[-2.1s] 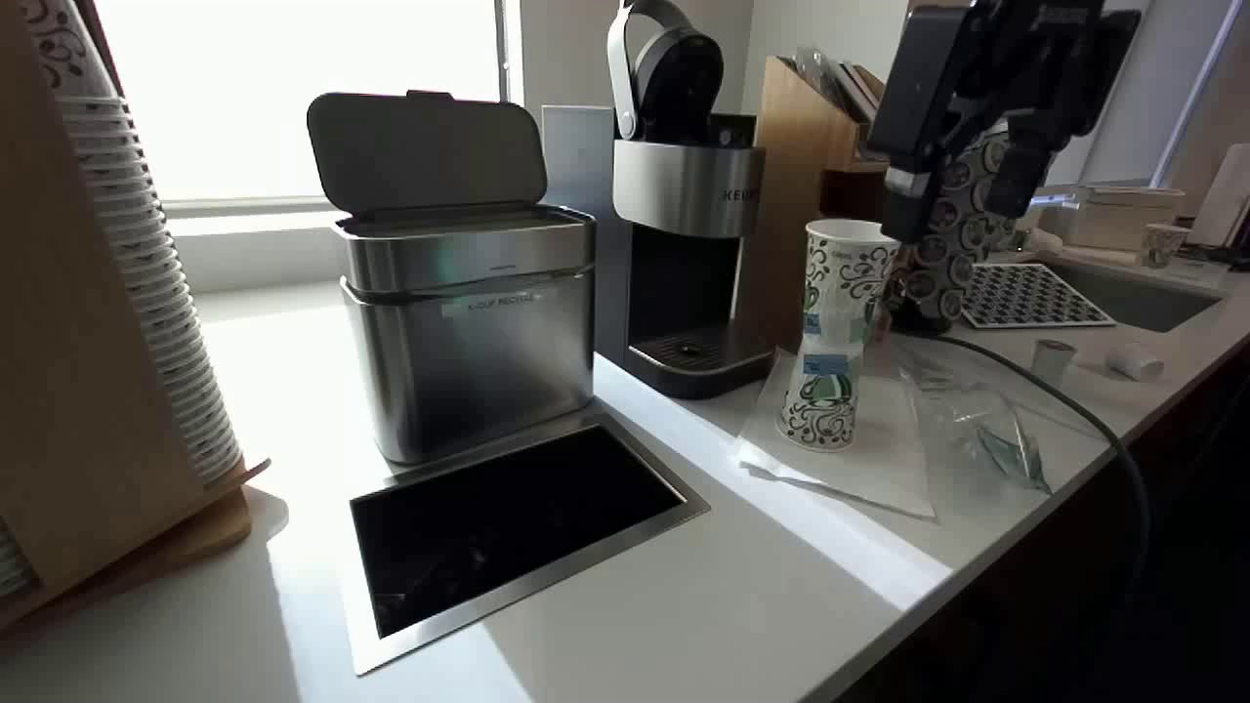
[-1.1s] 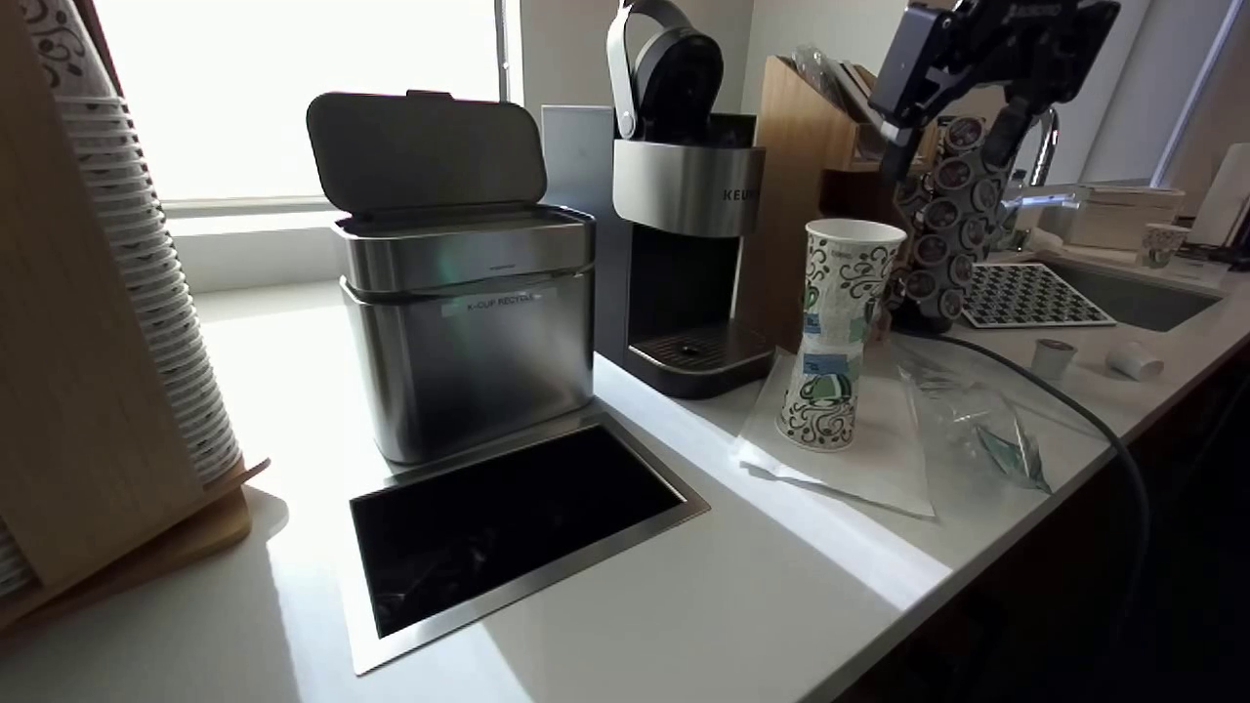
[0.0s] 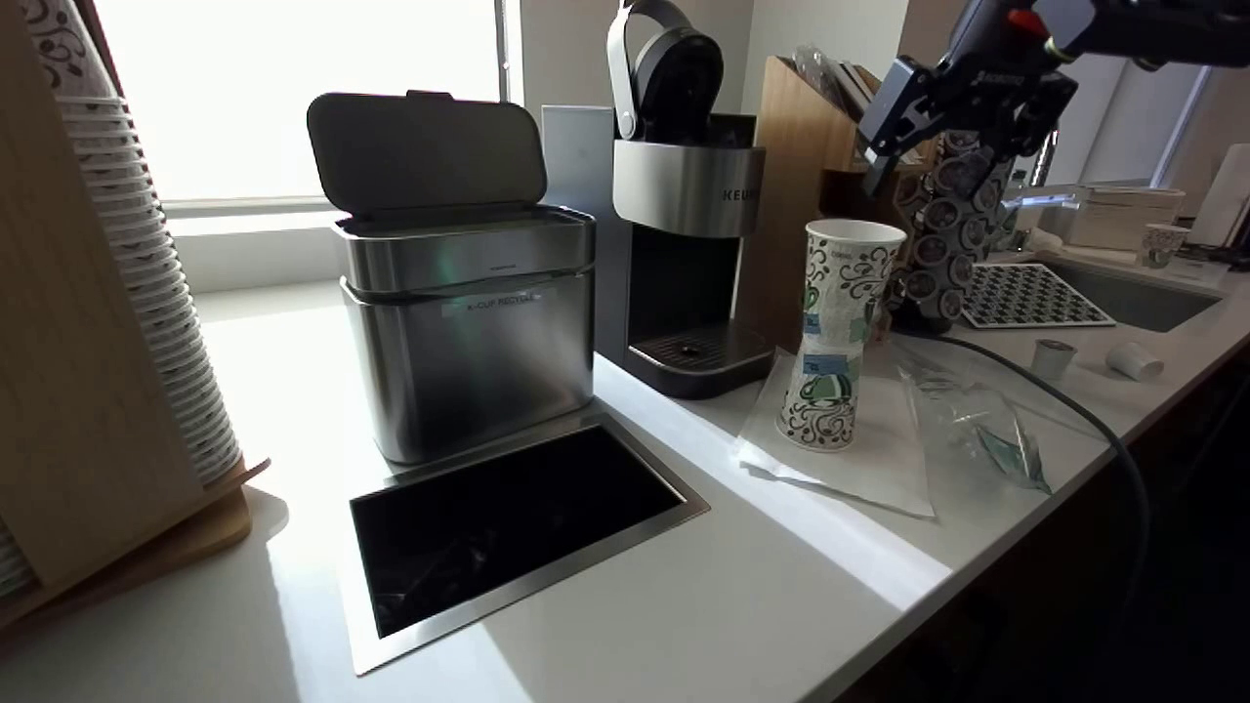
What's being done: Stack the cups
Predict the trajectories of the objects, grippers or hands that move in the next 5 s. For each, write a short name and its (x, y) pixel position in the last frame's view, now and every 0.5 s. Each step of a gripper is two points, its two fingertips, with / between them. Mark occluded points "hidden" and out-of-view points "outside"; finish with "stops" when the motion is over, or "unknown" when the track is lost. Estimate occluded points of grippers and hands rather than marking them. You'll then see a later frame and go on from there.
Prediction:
patterned paper cup: (846, 285) (846, 285) (847, 271) (848, 254) (850, 236) (942, 222) (1035, 207) (1036, 219) (1042, 268) (1036, 317) (1038, 348)
gripper: (956, 196)/(872, 194) (953, 223)/(870, 223) (923, 241)/(861, 241) (895, 241)/(878, 240) (899, 185)/(896, 184) (1005, 150)/(1001, 149) (1105, 160)/(1101, 159) (1103, 167)/(1099, 166) (1109, 236)/(1105, 235) (1090, 285)/(1087, 284) (1085, 315)/(1081, 314)

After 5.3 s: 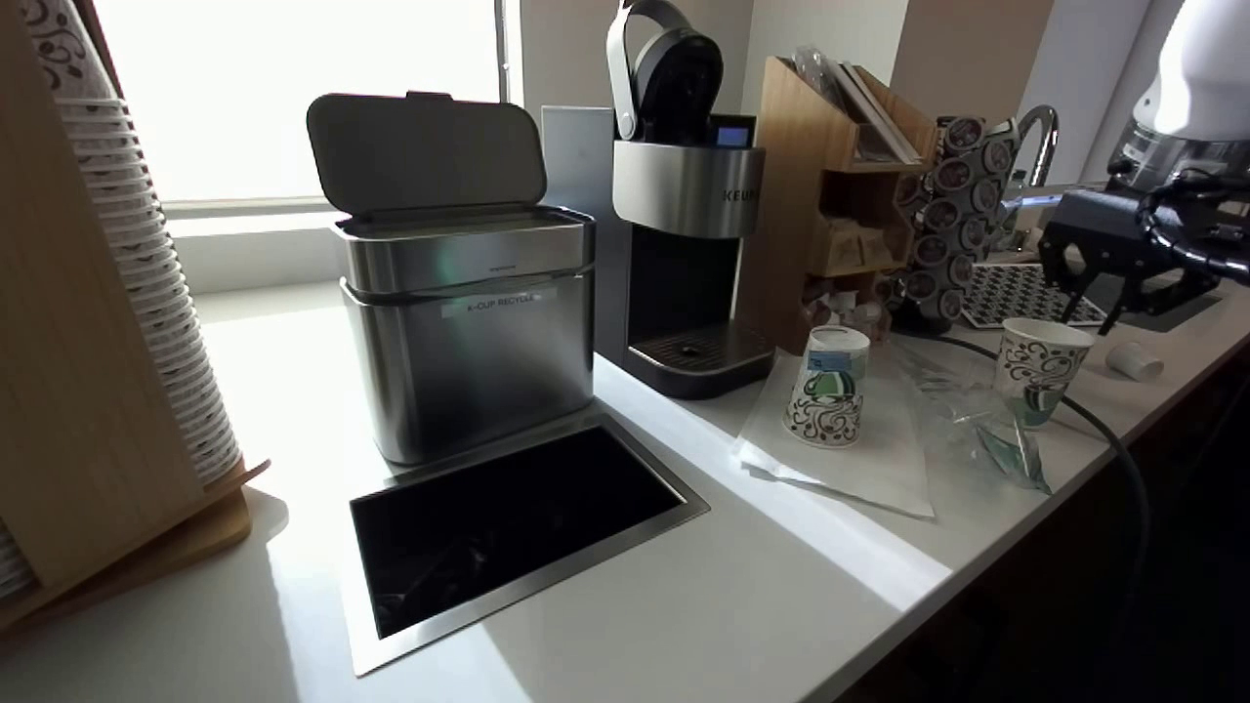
patterned paper cup: (828, 387) (828, 387) (828, 387) (828, 387) (828, 387) (828, 387) (828, 387) (828, 387) (828, 387) (817, 377) (797, 371)
gripper: (1100, 328)/(1067, 319) (1113, 308)/(1029, 282) (1046, 280)/(955, 259) (986, 295)/(906, 286) (935, 309)/(873, 311) (906, 320)/(852, 328) (888, 327)/(839, 340) (879, 332)/(834, 348) (865, 346)/(832, 359) (853, 338)/(825, 350) (831, 322)/(802, 332)

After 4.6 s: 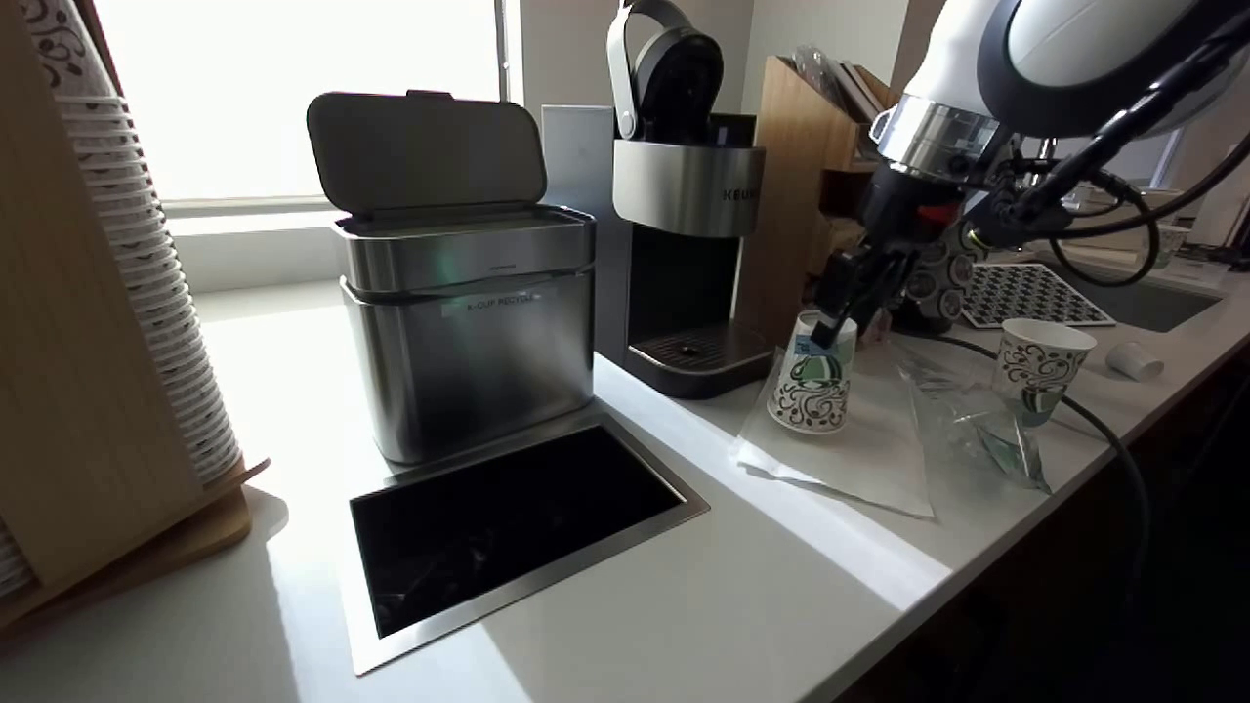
patterned paper cup: (814, 375) (792, 369) (799, 393) (799, 408) stops
gripper: (850, 334)/(821, 345) (829, 324)/(800, 335) (843, 345)/(810, 360) (866, 327)/(819, 343) (1003, 228)/(937, 232) (1141, 203)/(1055, 201) (1151, 216)/(1061, 211) (1169, 249)/(1072, 236) (1165, 284)/(1065, 267) (1155, 293)/(1055, 276) (1175, 294)/(1067, 279)

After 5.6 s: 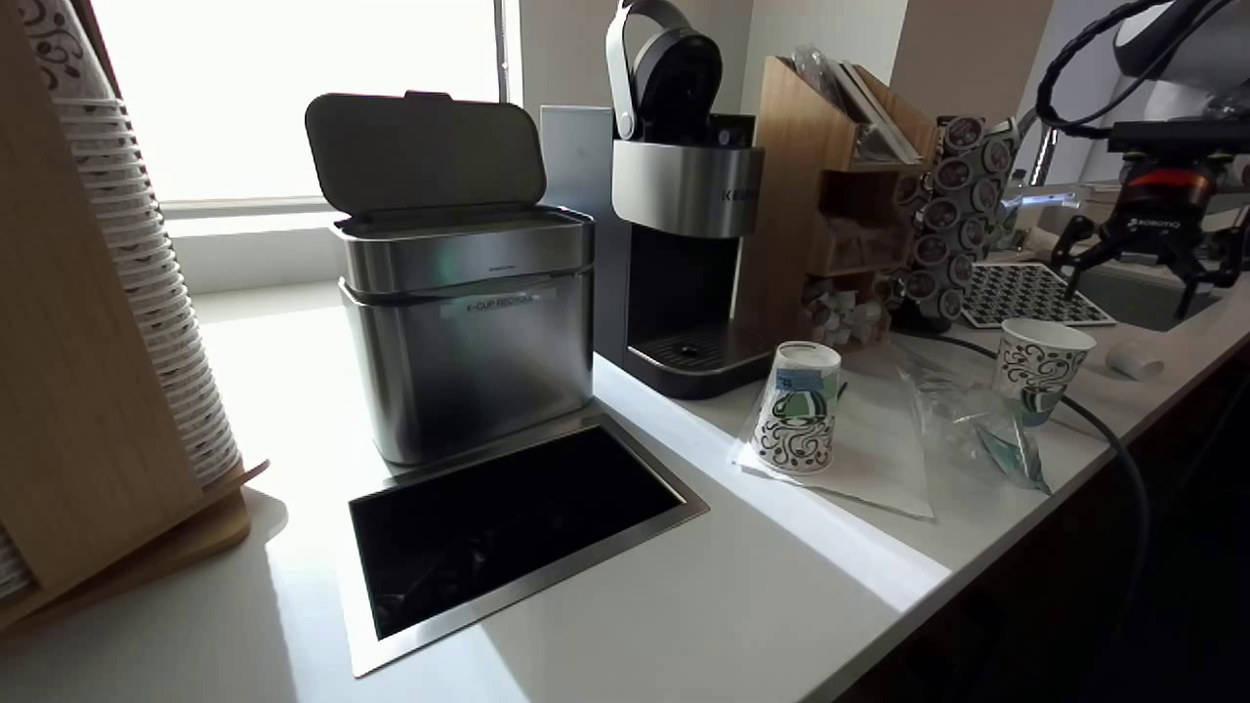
patterned paper cup: (1039, 369) (1039, 369) (1039, 369) (1039, 369) (1039, 369) (1039, 369) (1039, 369) (1039, 369) (1039, 369) (1033, 361) (1022, 350)
gripper: (1175, 316)/(1072, 300) (1161, 342)/(1062, 325) (1152, 345)/(1056, 328) (1117, 360)/(1029, 339) (1089, 374)/(1006, 351) (1081, 386)/(996, 363) (1075, 393)/(991, 370) (1073, 398)/(989, 376) (1063, 417)/(983, 396) (1040, 413)/(983, 398) (1028, 397)/(970, 382)

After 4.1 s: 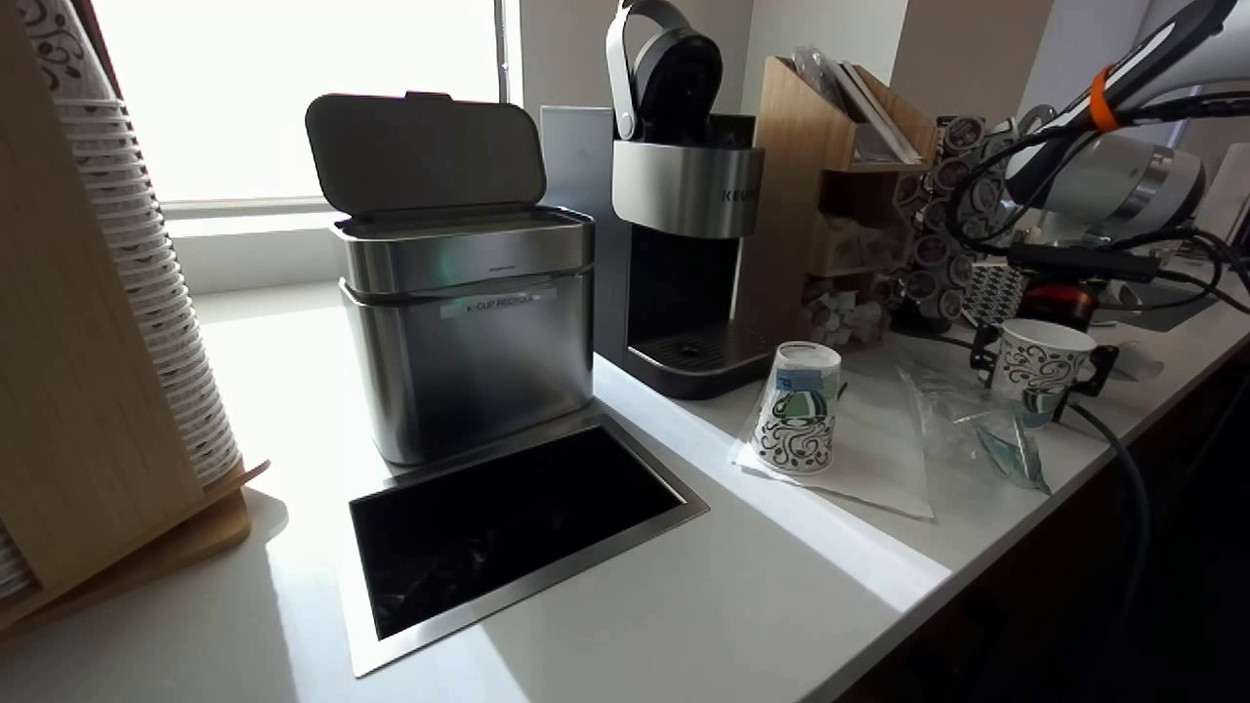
patterned paper cup: (1041, 369) (1030, 358) (1019, 348) (1008, 338) (1008, 338) (979, 339) (953, 325) (949, 316) (945, 307) (919, 298) (893, 295)
gripper: (1053, 419)/(987, 401) (1037, 409)/(979, 393) (1023, 394)/(966, 380) (1011, 386)/(953, 372) (1012, 386)/(955, 372) (976, 372)/(925, 364) (947, 347)/(897, 337) (938, 323)/(886, 313) (937, 320)/(886, 310) (914, 306)/(865, 294) (897, 288)/(847, 275)

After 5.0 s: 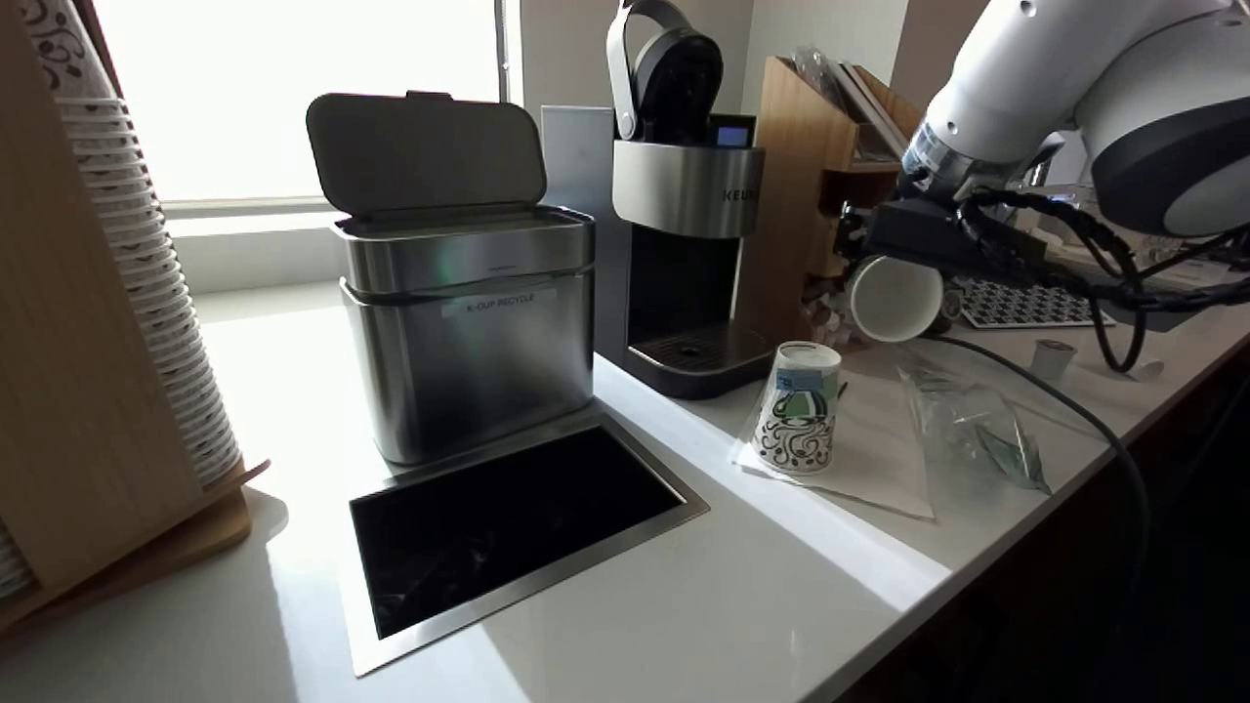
patterned paper cup: (893, 295) (891, 295) (880, 291) (864, 285) (845, 282) (827, 280) (812, 283) (799, 284) (788, 285) (786, 292) (783, 298)
gripper: (897, 288)/(847, 275) (896, 287)/(847, 275) (880, 274)/(831, 263) (865, 263)/(816, 254) (848, 256)/(799, 248) (836, 244)/(787, 237) (821, 245)/(772, 239) (808, 244)/(759, 241) (796, 247)/(746, 245) (788, 244)/(738, 244) (793, 257)/(743, 259)

